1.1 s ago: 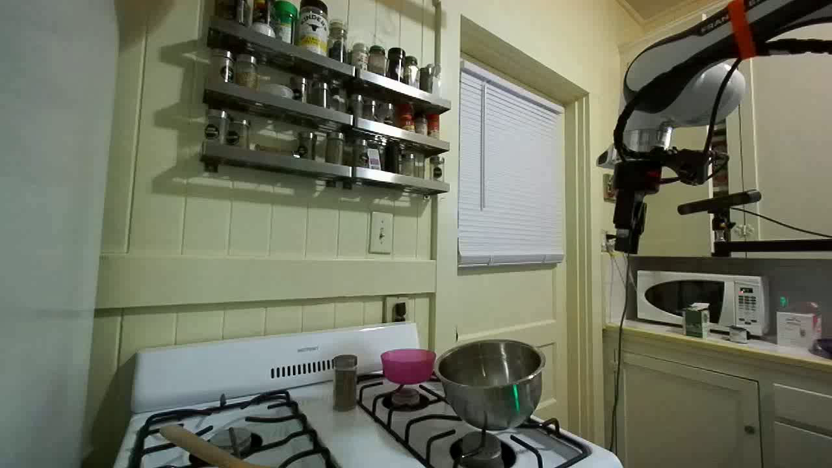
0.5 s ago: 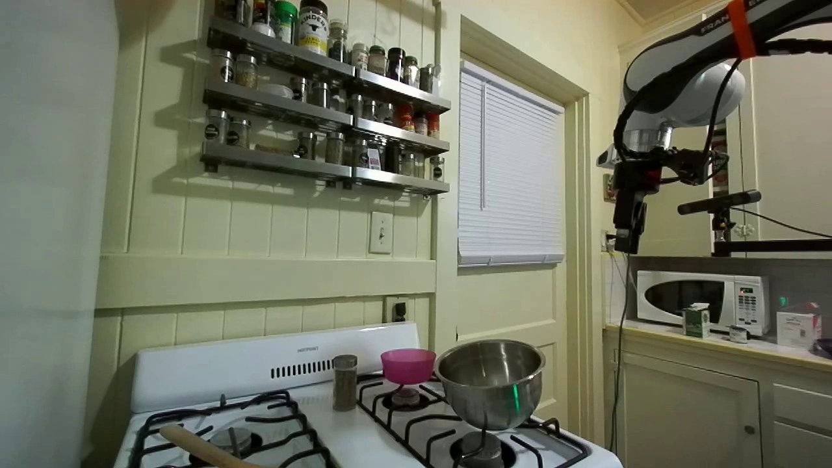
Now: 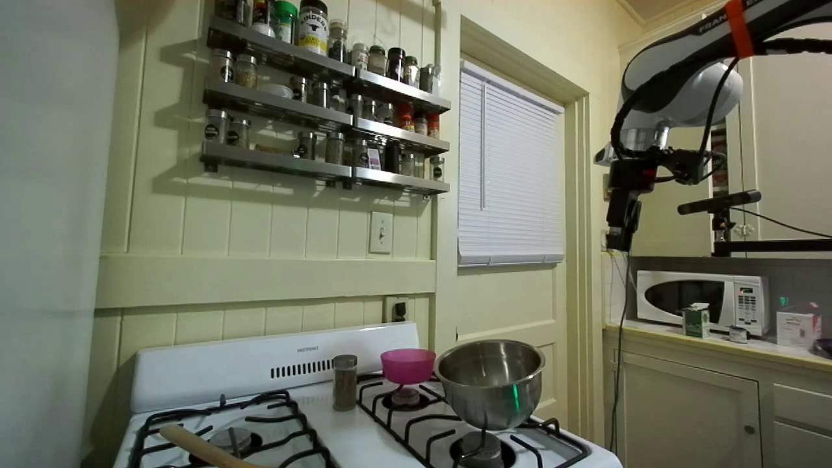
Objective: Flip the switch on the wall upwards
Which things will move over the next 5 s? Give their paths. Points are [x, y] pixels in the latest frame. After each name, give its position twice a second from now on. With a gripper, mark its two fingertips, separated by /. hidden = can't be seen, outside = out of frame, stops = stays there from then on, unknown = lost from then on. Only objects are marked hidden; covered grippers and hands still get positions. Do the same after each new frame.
gripper: [623, 252]/[615, 251] [540, 227]/[527, 224] [476, 224]/[457, 225] [474, 224]/[454, 225] [466, 232]/[442, 229] [432, 236]/[406, 232] [426, 237]/[401, 233] [413, 233]/[387, 230] [404, 229]/[386, 228] [396, 231]/[382, 231] [393, 234]/[379, 234]

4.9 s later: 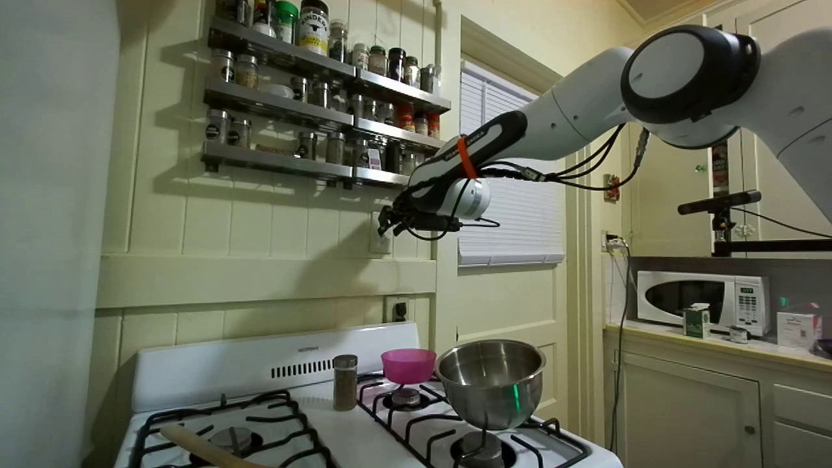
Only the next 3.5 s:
gripper: [393, 233]/[379, 233] [387, 234]/[377, 234] [386, 235]/[379, 235] [384, 235]/[382, 235] [384, 230]/[381, 230] [379, 205]/[372, 205] [390, 226]/[368, 224] [410, 231]/[381, 224]

